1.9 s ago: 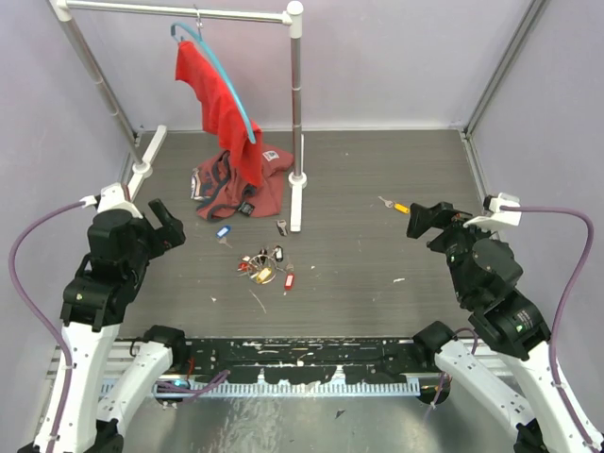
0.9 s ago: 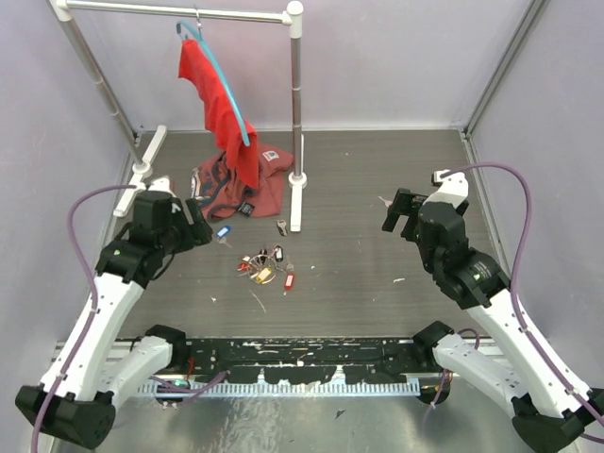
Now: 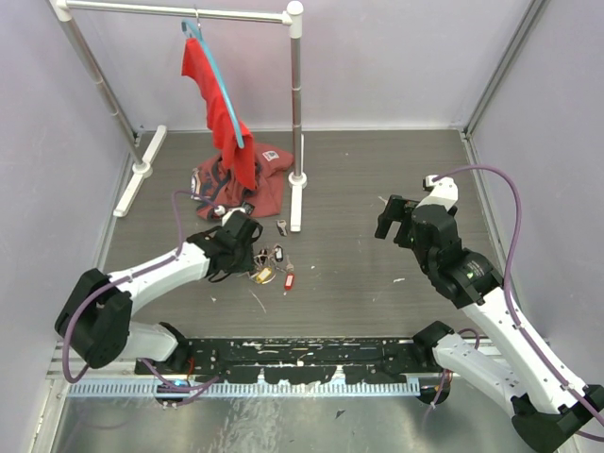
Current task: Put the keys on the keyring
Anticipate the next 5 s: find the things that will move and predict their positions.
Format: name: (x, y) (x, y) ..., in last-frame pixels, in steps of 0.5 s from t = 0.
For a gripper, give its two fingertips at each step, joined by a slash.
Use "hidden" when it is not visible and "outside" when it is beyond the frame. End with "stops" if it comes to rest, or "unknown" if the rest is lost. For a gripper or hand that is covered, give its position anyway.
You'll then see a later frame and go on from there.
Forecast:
large keyring with keys and red tags: (267, 266) (267, 266) (267, 266) (264, 266) (254, 264) stops
key with yellow tag: (263, 275) (263, 275) (263, 275) (259, 276) (247, 281) stops
robot's left gripper: (242, 266)/(252, 265) (245, 269)/(251, 268) (246, 270)/(251, 269) (248, 267)/(248, 267) (244, 246)/(244, 246) (227, 258)/(238, 258) (225, 267)/(235, 266) (231, 263)/(232, 263) (231, 251)/(231, 251) (236, 246)/(236, 246) (237, 247)/(237, 247)
robot's right gripper: (381, 218)/(418, 224) (380, 220)/(416, 226) (380, 221)/(416, 227) (380, 223)/(416, 228) (380, 223)/(416, 229) (378, 225)/(413, 230) (377, 225)/(413, 230) (377, 226)/(413, 230) (375, 226)/(411, 230) (328, 236)/(357, 229) (266, 261)/(279, 242)

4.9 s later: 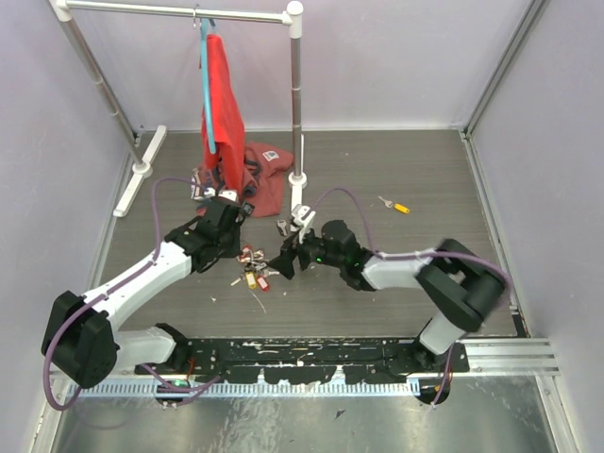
large keyring with keys and red tags: (251, 264) (250, 265) (249, 266) (247, 266) (248, 267) (250, 269) (250, 249) (263, 228) (269, 220) stops
robot's left gripper: (236, 247)/(236, 247) (235, 248)/(235, 248) (224, 263)/(226, 263) (209, 263)/(215, 261) (204, 266)/(210, 263) (201, 268)/(210, 264) (208, 256)/(226, 251) (231, 233)/(248, 230) (255, 208)/(265, 208) (266, 199)/(266, 199) (263, 206)/(263, 206)
robot's right gripper: (270, 262)/(285, 241) (249, 246)/(260, 227) (247, 250)/(259, 241) (242, 255)/(254, 248) (238, 255)/(246, 247) (248, 254)/(248, 254) (253, 227)/(253, 227) (275, 210)/(275, 210) (282, 202)/(283, 202) (294, 200)/(304, 195) (312, 209)/(325, 202)

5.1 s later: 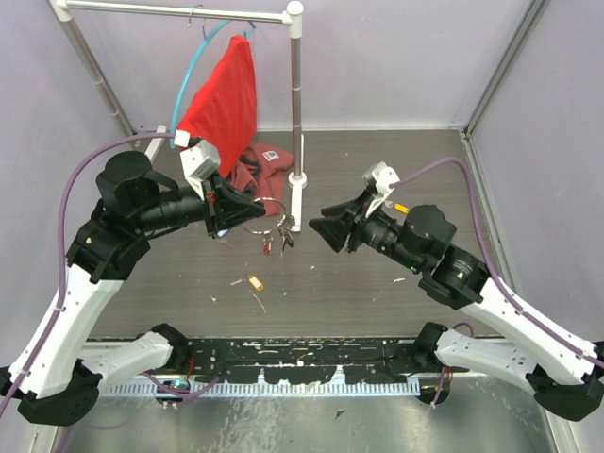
large keyring with keys and red tags: (270, 223) (273, 232) (274, 235) (274, 237) (273, 239) (273, 237) (286, 241) (306, 245) (323, 244) (337, 246) (337, 246)
robot's left gripper: (265, 208)/(265, 208) (270, 219)/(270, 219) (272, 220)/(272, 220) (273, 222)/(273, 222) (272, 224)/(272, 224) (271, 224)/(271, 224) (266, 219)/(267, 236) (283, 195)/(289, 212) (311, 195)/(322, 210) (323, 196)/(331, 211) (335, 202)/(343, 215)
robot's right gripper: (311, 220)/(322, 210) (310, 244)/(317, 225) (303, 236)/(306, 224) (299, 237)/(302, 224) (294, 235)/(295, 229) (295, 231)/(295, 230) (308, 223)/(308, 222) (326, 216)/(326, 215) (337, 209)/(337, 209) stops

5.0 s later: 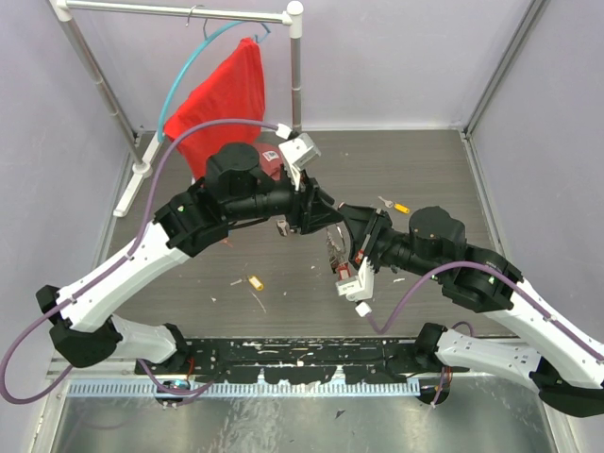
large keyring with keys and red tags: (337, 246) (334, 244) (329, 236) (331, 238) (334, 242) (331, 239) (329, 238) (312, 245) (292, 256) (296, 266) (296, 270)
robot's left gripper: (335, 203)/(343, 216) (335, 208)/(340, 216) (339, 213)/(339, 213) (335, 208)/(340, 216) (335, 207)/(341, 218) (340, 213)/(340, 213) (337, 213)/(337, 213) (321, 218)/(321, 218) (299, 231)/(299, 231) (299, 241)/(299, 241) (301, 248)/(301, 248)
robot's right gripper: (338, 208)/(338, 208) (339, 209)/(338, 209) (339, 210)/(339, 210) (340, 210)/(339, 209) (340, 210)/(340, 209) (341, 209)/(341, 209) (350, 217)/(344, 206) (348, 227)/(357, 207) (329, 257)/(345, 220) (315, 244)/(328, 220) (328, 243)/(329, 217)

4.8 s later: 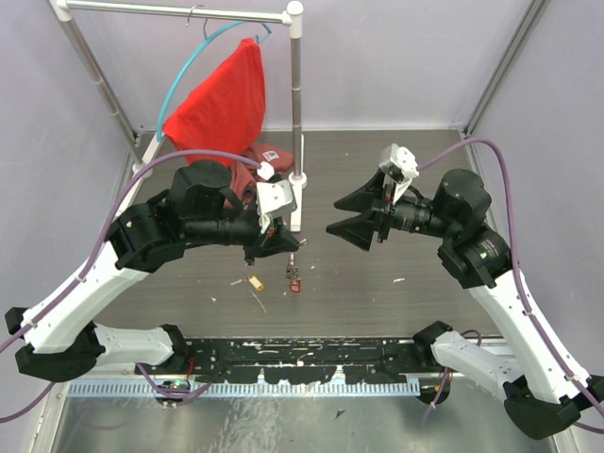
large keyring with keys and red tags: (293, 268) (299, 272) (304, 272) (307, 271) (309, 266) (310, 251) (311, 235) (311, 240) stops
robot's left gripper: (298, 246)/(298, 246) (306, 249)/(306, 249) (313, 246)/(313, 246) (316, 247)/(316, 247) (316, 245)/(316, 246) (294, 209)/(307, 243) (304, 210)/(323, 251) (299, 200)/(317, 234) (321, 210)/(331, 229) (316, 207)/(323, 221) (320, 209)/(326, 221)
robot's right gripper: (327, 227)/(334, 205) (327, 249)/(325, 226) (324, 246)/(322, 227) (322, 245)/(320, 231) (319, 240)/(319, 240) (319, 218)/(319, 218) (324, 200)/(324, 200) (326, 204)/(326, 204) (326, 206)/(326, 206) stops

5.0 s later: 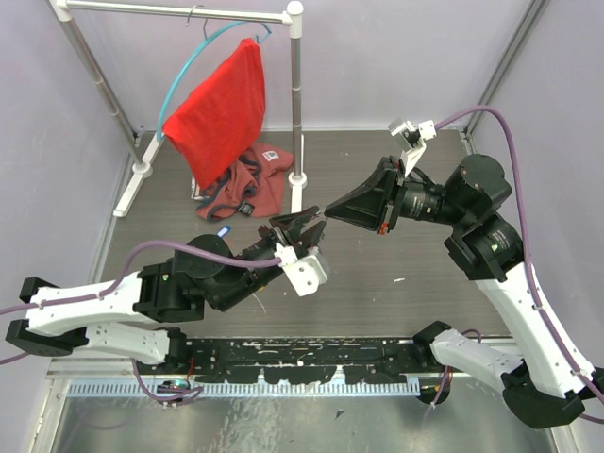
large keyring with keys and red tags: (315, 242) (315, 242) (315, 241) (315, 241) (315, 240) (301, 242) (301, 252) (304, 257) (301, 253) stops
robot's left gripper: (320, 209)/(326, 221) (322, 212)/(325, 218) (324, 213)/(324, 213) (325, 214)/(325, 214) (322, 213)/(322, 213) (304, 217)/(304, 217) (308, 232)/(308, 232) (306, 236)/(306, 236) (303, 233)/(303, 233) stops
robot's right gripper: (326, 209)/(326, 209) (326, 212)/(326, 212) (325, 213)/(326, 209) (332, 208)/(335, 200) (345, 200)/(350, 192) (360, 188)/(370, 187) (380, 201)/(389, 205) (390, 205)/(398, 209) stops

